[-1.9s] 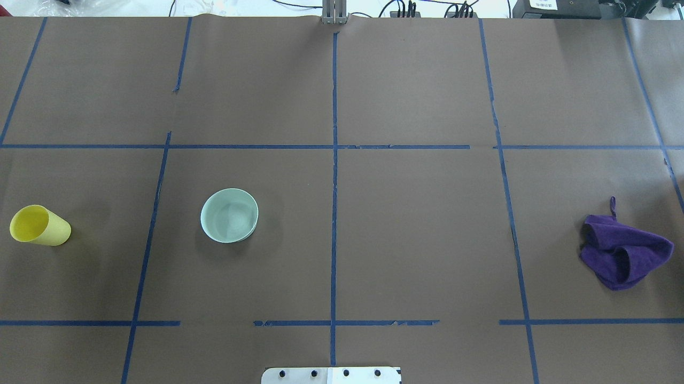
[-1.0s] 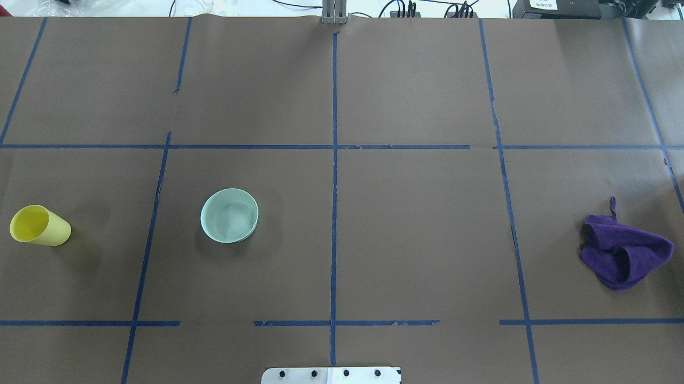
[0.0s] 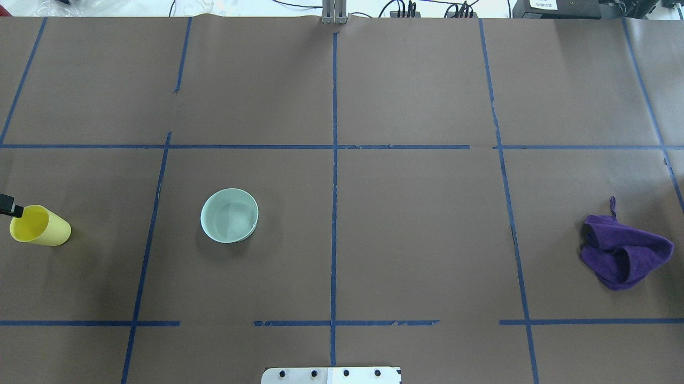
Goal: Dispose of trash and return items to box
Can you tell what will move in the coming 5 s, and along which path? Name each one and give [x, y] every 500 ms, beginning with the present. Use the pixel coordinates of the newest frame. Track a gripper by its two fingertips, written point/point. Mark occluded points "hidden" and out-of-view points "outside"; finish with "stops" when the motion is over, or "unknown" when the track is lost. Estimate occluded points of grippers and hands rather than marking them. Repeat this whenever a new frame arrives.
yellow cup: [40, 225] [41, 224] [42, 223] [42, 219] [31, 207] [12, 182] hidden hidden hidden hidden hidden
purple cloth: [623, 250] [623, 250] [623, 250] [623, 250] [623, 250] [623, 250] [623, 250] [623, 250] [622, 250] [628, 245] [637, 237]
left gripper: [21, 212]/[0, 222] [24, 217]/[7, 223] [28, 221]/[13, 224] [29, 222]/[17, 223] [17, 209]/[9, 210] [3, 197]/[0, 199] outside outside outside outside outside
right gripper: outside outside outside outside outside outside [643, 215]/[681, 225] [638, 241]/[677, 248] [646, 248]/[666, 252] [654, 238]/[662, 240] [658, 222]/[666, 225]

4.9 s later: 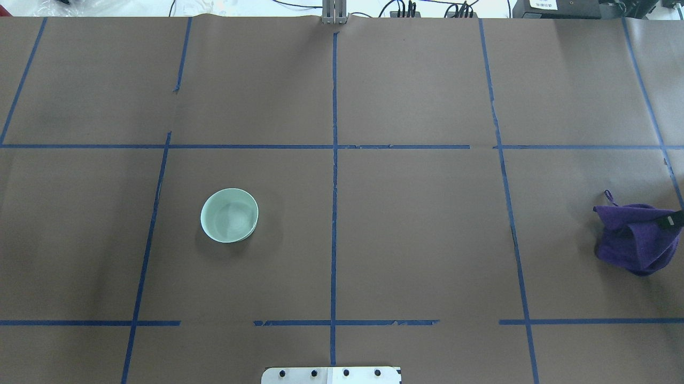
left gripper: outside outside outside outside outside outside outside [16, 143]/[10, 153] [95, 164]/[68, 176] [169, 184]/[126, 198] [216, 207]/[174, 221]

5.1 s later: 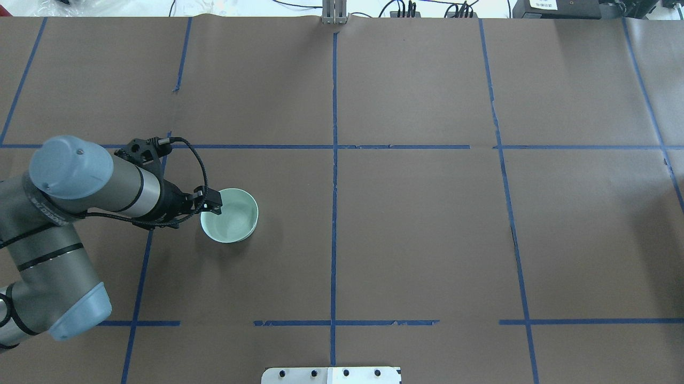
pale green bowl: [230, 215] [230, 215] [222, 205] [213, 194] [136, 166] [65, 141] hidden hidden hidden hidden hidden
left gripper: [220, 210]/[178, 224] [225, 223]/[206, 229] [210, 215]/[197, 218] [194, 205]/[184, 206] [116, 173]/[105, 174] [44, 143]/[32, 144] outside outside outside outside outside

